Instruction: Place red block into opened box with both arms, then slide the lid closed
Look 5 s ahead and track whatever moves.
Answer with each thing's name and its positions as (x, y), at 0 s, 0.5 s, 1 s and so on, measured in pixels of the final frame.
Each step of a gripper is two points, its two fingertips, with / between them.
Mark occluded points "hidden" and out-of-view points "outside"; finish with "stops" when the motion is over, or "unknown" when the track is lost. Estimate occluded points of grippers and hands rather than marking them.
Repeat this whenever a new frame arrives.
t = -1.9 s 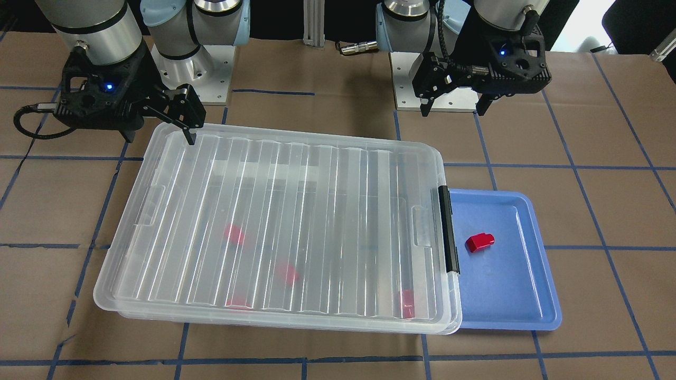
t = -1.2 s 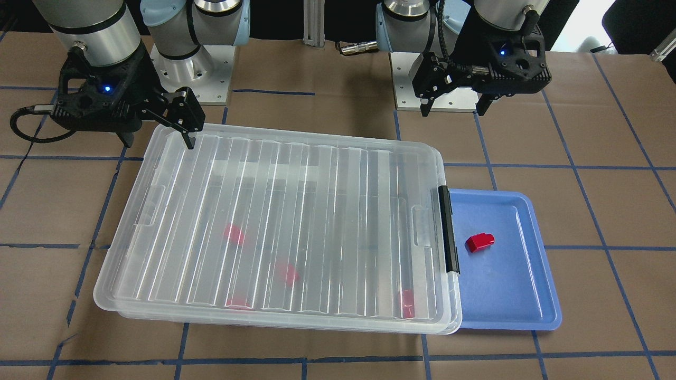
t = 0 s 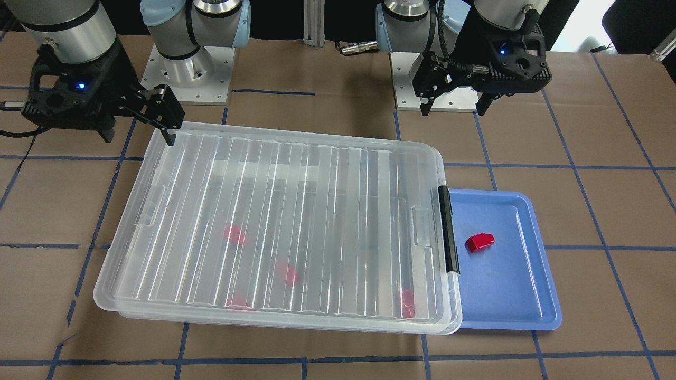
clear plastic lid: (285, 221) (285, 221) (285, 221) (285, 221) (285, 221) (285, 221) (270, 220) (254, 220) (232, 218) (205, 216) (187, 214)
robot's left gripper: (476, 111)/(426, 111) (476, 111)/(425, 111) (476, 111)/(425, 111) (476, 112)/(425, 112) (477, 112)/(426, 112) (477, 111)/(426, 112) (477, 111)/(426, 111) (477, 112)/(425, 111) (489, 125)/(437, 113) (511, 138)/(463, 113) (525, 164)/(491, 128)
robot's right gripper: (170, 141)/(114, 137) (119, 139)/(61, 137) (121, 145)/(69, 145) (136, 167)/(87, 167) (141, 181)/(93, 184) (145, 185)/(98, 190) (139, 190)/(91, 196) (121, 190)/(72, 195) (96, 189)/(47, 193) (69, 185)/(20, 188) (41, 178)/outside

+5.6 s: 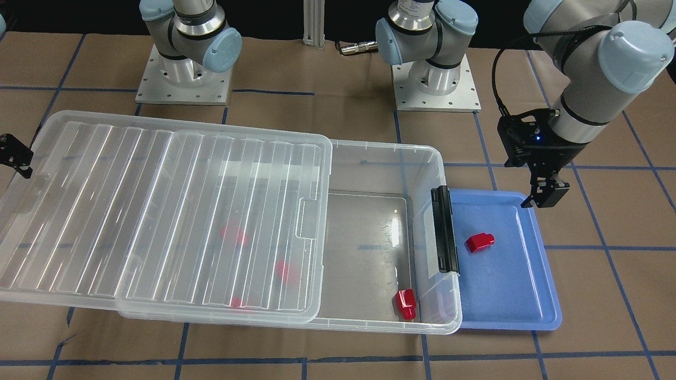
red block: (480, 243) (480, 243) (480, 243) (481, 243) (484, 243) (488, 244) (482, 212) (439, 196) (391, 213) (369, 238) (372, 240)
robot's left gripper: (523, 204)/(508, 167) (510, 233)/(499, 197) (499, 249)/(488, 213) (491, 255)/(480, 220) (484, 255)/(476, 227) (490, 249)/(486, 235) (500, 217)/(496, 202) (441, 197)/(438, 181) (385, 220)/(383, 204) (369, 243)/(368, 229) (375, 247)/(374, 233)
robot's right gripper: (27, 175)/outside (18, 167)/outside (36, 153)/outside (113, 135)/(58, 130) (188, 119)/(133, 114) (196, 120)/(141, 115) (191, 124)/(136, 120) stops

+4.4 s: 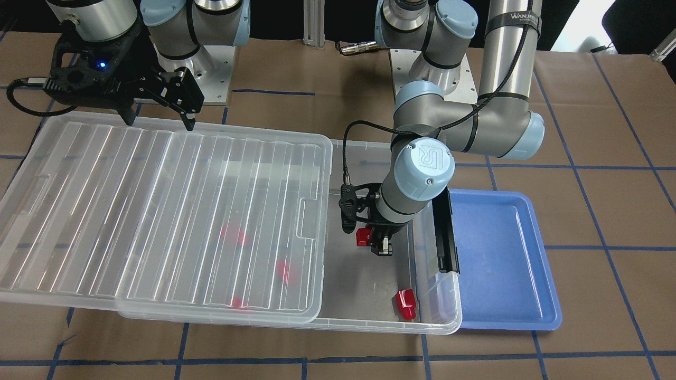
robot's left gripper: (370, 240)/(369, 226) (375, 246)/(374, 232) (379, 250)/(376, 224) (394, 219)/(388, 177) (418, 160)/(398, 115) (445, 138)/(399, 109) (465, 123)/(411, 114) (465, 119)/(413, 120) stops
robot's right gripper: (190, 126)/(135, 121) (190, 126)/(135, 121) (190, 127)/(135, 121) (184, 128)/(130, 122) (131, 134)/(76, 129) (39, 135)/outside outside outside outside (8, 177)/outside (19, 177)/outside

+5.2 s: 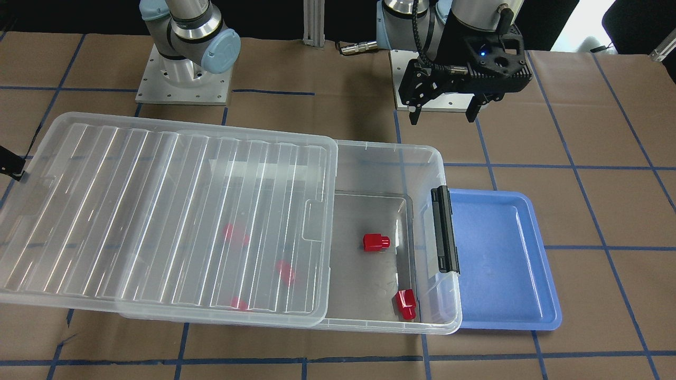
clear plastic lid: (171, 213) (185, 216) (201, 218) (219, 218) (237, 218) (256, 220) (268, 221) (274, 221) (280, 221) stops
robot's right gripper: (24, 179)/outside (34, 183)/outside (50, 185)/(6, 181) (70, 180)/(27, 176) (89, 183)/(46, 179) (106, 185)/(63, 181) (120, 187)/(78, 183) (132, 187)/(91, 184) (111, 182)/(64, 179) (143, 144)/(91, 141) (188, 118)/(135, 114)

